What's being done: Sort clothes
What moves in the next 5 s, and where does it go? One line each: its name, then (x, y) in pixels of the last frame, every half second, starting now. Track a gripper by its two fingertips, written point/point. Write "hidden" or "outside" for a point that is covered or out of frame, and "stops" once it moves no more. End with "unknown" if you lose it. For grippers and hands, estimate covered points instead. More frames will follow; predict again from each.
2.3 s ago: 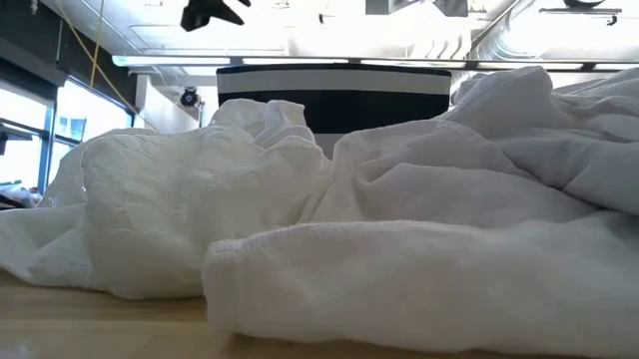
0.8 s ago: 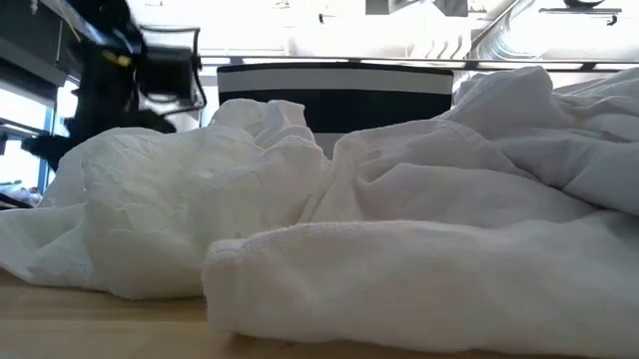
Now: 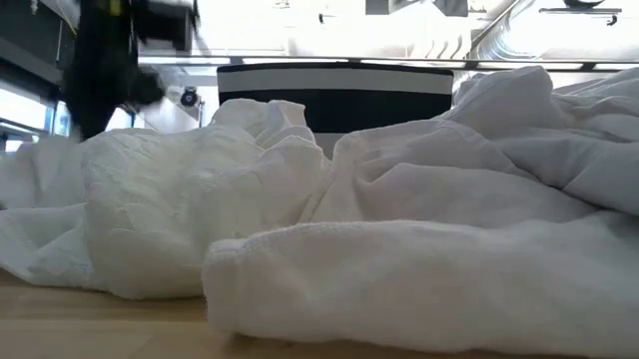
black and white striped basket: (333, 146) (333, 146) (333, 146) (335, 146) (338, 146) (337, 146) (337, 146) (337, 146) (323, 145) (305, 145) (305, 145)
robot's left gripper: (95, 151)/(96, 151) outside (283, 12)/(284, 11) (278, 82)/(288, 70) (289, 54)/(298, 41) (268, 135)/(271, 134) (252, 45)/(255, 43) (211, 95)/(213, 95) (204, 122)/(207, 122) (192, 112)/(193, 112) (178, 80)/(191, 76)
robot's right gripper: outside outside outside outside outside outside (418, 10)/(429, 22) (442, 113)/(458, 117) (414, 122)/(428, 128) (396, 130)/(404, 134) (389, 44)/(400, 54)

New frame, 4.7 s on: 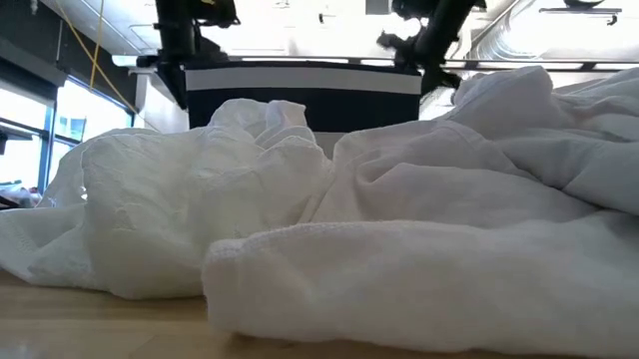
cream lace garment: (175, 204) (175, 204) (176, 207) (179, 212) (201, 173) (236, 103) (271, 34) hidden hidden hidden hidden
robot's left gripper: (187, 108)/(193, 108) (172, 50)/(184, 41) (168, 16)/outside (183, 180)/(213, 166) (209, 258)/(221, 256) outside outside (280, 83)/(283, 79) (273, 59)/(283, 47) (294, 103)/(303, 96) (278, 182)/(285, 181)
robot's right gripper: (392, 115)/(403, 121) (398, 8)/(407, 21) (400, 8)/(408, 21) (412, 24)/(420, 35) (414, 24)/(422, 36) (403, 12)/(410, 24) (400, 10)/(409, 23) (398, 4)/(408, 19) (398, 2)/(408, 17) (401, 6)/(411, 21) (404, 8)/(414, 23)

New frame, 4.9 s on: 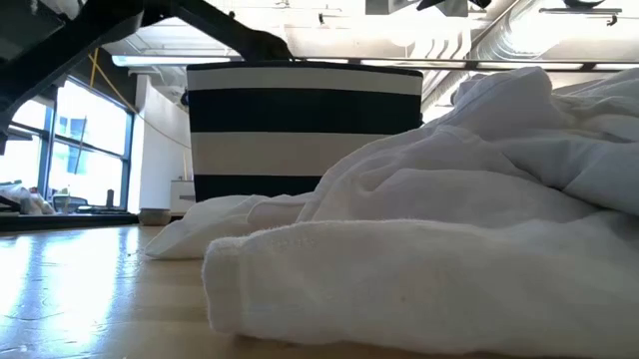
small white garment: (255, 225) (255, 225) (255, 225) (255, 225) (250, 227) (249, 104) (299, 16) hidden hidden hidden hidden
robot's left gripper: (278, 188)/(285, 187) (274, 116)/(285, 110) (252, 8)/outside outside outside outside outside outside outside outside outside
robot's right gripper: (404, 8)/(414, 23) (403, 4)/(414, 19) outside/(398, 2) (357, 32)/(353, 63) (324, 271)/(336, 269) (297, 65)/(298, 66) outside (372, 131)/(373, 131) (362, 119)/(373, 120) (337, 122)/(349, 126) (350, 202)/(360, 201)

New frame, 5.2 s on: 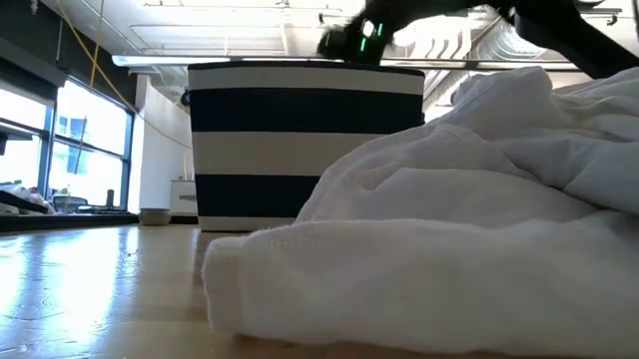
large white shirt: (469, 224) (469, 224) (469, 224) (461, 220) (431, 174) (341, 15) (285, 46) (286, 91) (296, 89) (305, 86) hidden
robot's right gripper: (336, 154)/(345, 156) (370, 21)/(375, 34) (534, 32)/(527, 69) outside/(579, 290) (462, 195)/(461, 197) outside (325, 86)/(327, 88) (360, 176)/(366, 178) (356, 92)/(373, 103) (298, 23)/(308, 46) (290, 192)/(306, 202)

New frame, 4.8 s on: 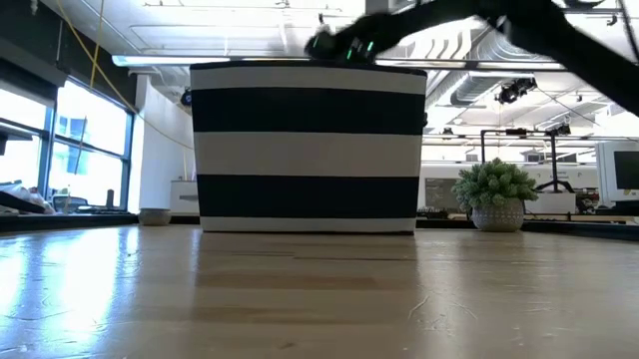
black and white striped basket: (309, 145) (312, 144) (316, 144) (320, 144) (319, 144) (308, 141) (308, 142) (309, 143) (323, 143) (324, 144) (318, 144)
robot's left gripper: outside outside outside (242, 24)/(243, 24) (266, 109)/(266, 109) (251, 142)/(251, 142) (283, 55)/(283, 55) (286, 160)/(286, 160) (292, 144)/(292, 144) (264, 88)/(264, 88) (254, 29)/(254, 29)
robot's right gripper: (282, 137)/(296, 150) (283, 169)/(301, 180) (319, 38)/(331, 57) (369, 130)/(370, 130) (369, 188)/(369, 188) (358, 162)/(358, 162) (362, 92)/(362, 92) (366, 170)/(366, 170) (377, 173)/(377, 173) (372, 85)/(372, 85) outside

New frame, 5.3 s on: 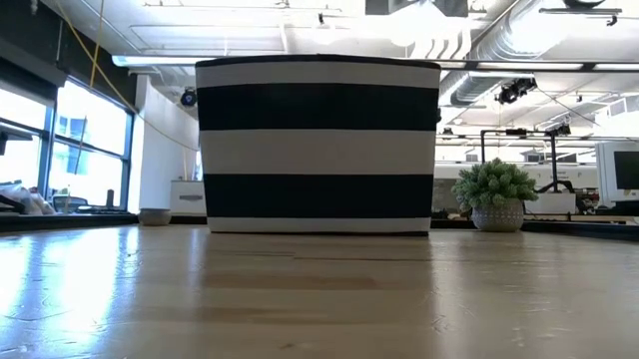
robot's right gripper: outside outside outside (488, 96)/(488, 96) (530, 154)/(530, 154) (508, 128)/(508, 128) (492, 105)/(492, 105) (500, 102)/(500, 102) stops

